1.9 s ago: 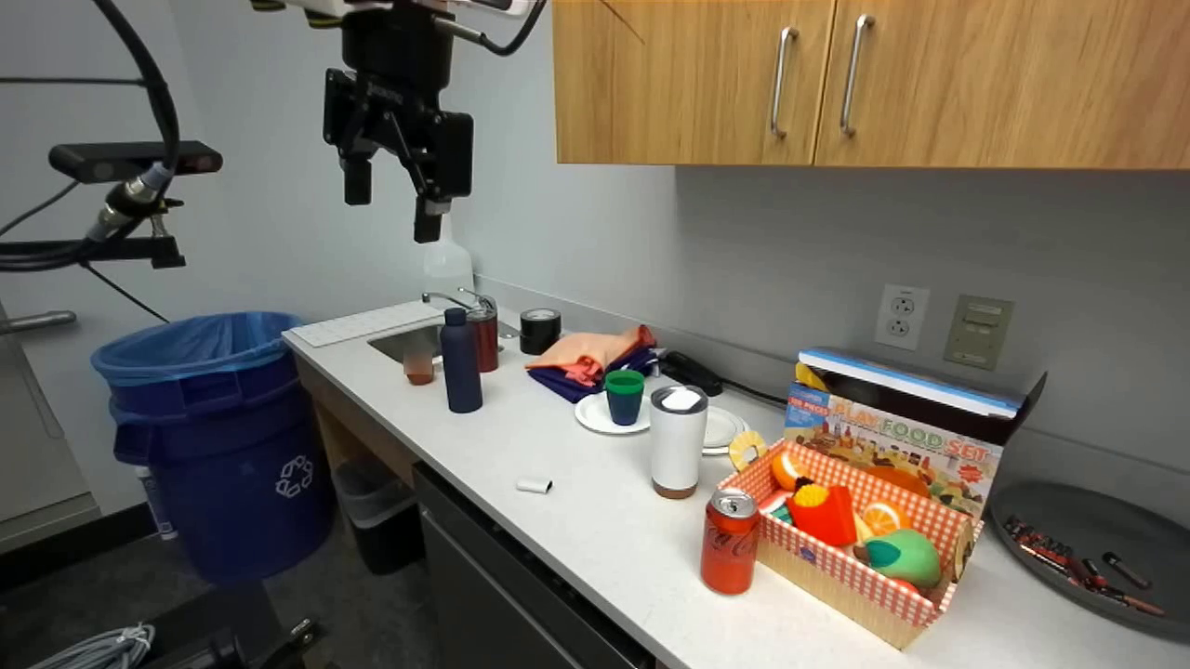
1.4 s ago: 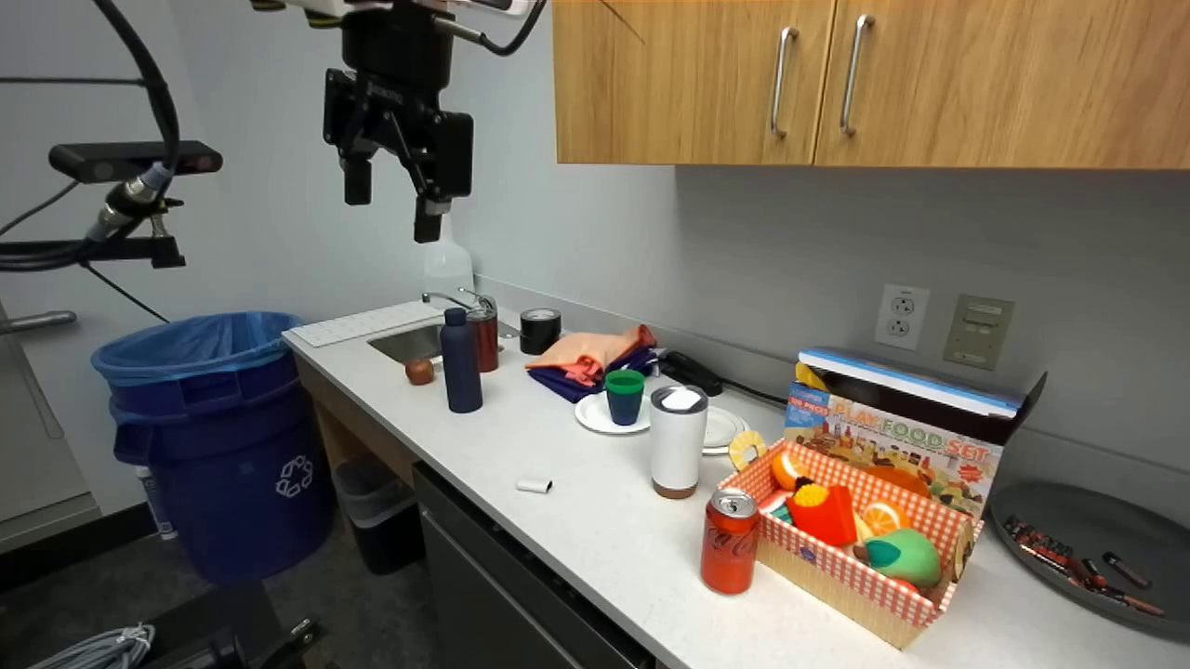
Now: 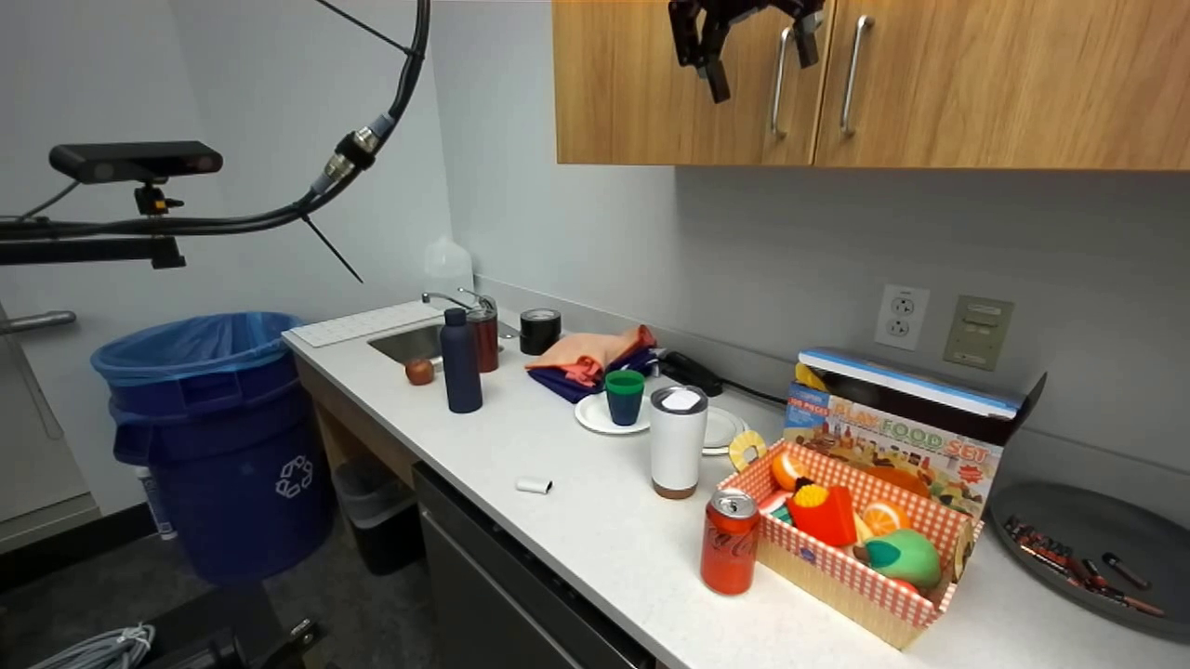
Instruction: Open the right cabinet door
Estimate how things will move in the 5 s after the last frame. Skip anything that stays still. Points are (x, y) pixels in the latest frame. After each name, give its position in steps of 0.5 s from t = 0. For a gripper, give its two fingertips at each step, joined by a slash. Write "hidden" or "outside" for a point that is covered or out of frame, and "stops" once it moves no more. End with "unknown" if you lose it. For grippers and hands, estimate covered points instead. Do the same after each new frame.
black two-finger gripper: (721, 100)/(809, 65) (719, 95)/(807, 58) (744, 104)/(837, 65) (774, 102)/(872, 64) (801, 97)/(901, 58) (823, 87)/(924, 44) (845, 78)/(946, 30) (856, 71)/(955, 18) (854, 67)/(950, 10) (852, 64)/(945, 2) outside

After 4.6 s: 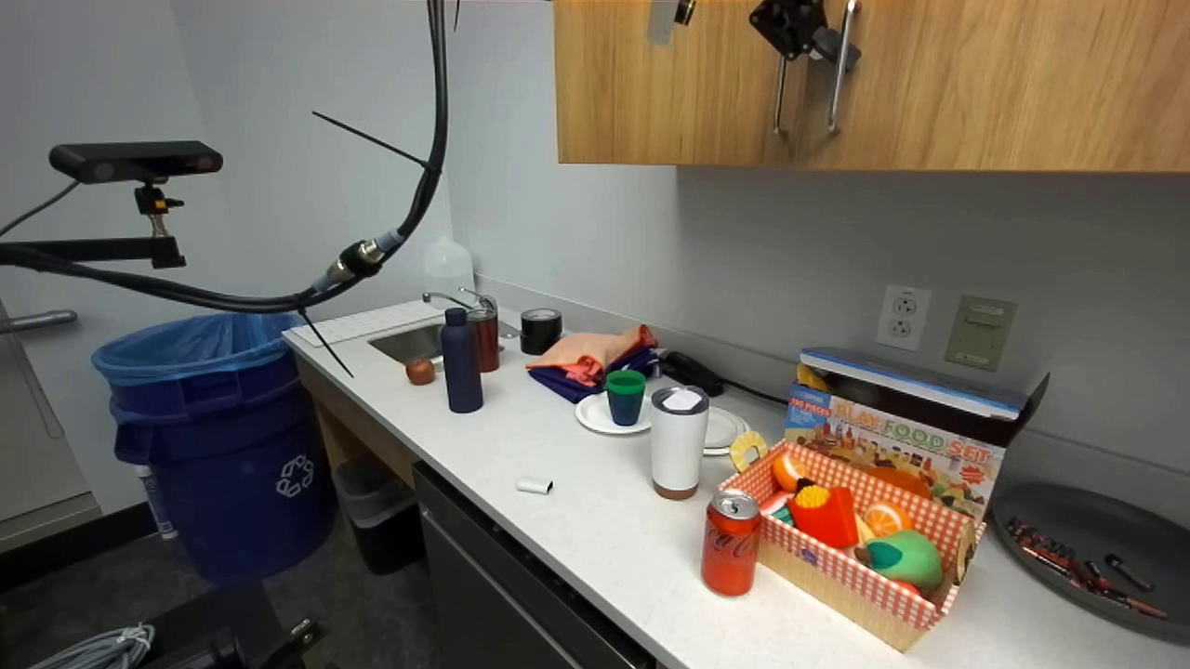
wooden cabinet door with metal handle: (997, 85) (992, 87) (990, 89) (991, 89) (991, 89) (991, 89) (993, 89) (1008, 92) (1055, 97) (1072, 100) (1067, 98)
black two-finger gripper: (852, 63)/(945, 0) outside outside outside (685, 59)/(798, 0) (749, 13)/(857, 0) outside outside outside outside outside

